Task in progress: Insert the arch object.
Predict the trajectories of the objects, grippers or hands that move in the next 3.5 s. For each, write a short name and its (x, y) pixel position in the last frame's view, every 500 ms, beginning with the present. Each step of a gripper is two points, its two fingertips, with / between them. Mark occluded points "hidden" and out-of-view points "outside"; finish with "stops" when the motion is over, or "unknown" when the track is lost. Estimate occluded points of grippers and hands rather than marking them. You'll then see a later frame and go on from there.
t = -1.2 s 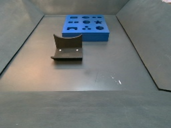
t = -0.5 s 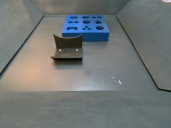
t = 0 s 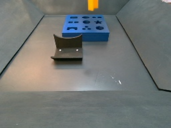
yellow arch block: (93, 1) (89, 1) (86, 1) (79, 3) (74, 8) (71, 14) (72, 18) (72, 18)
robot gripper: outside outside outside outside outside (71, 13)/(71, 11) (71, 16)/(72, 14) (72, 16)/(72, 14)

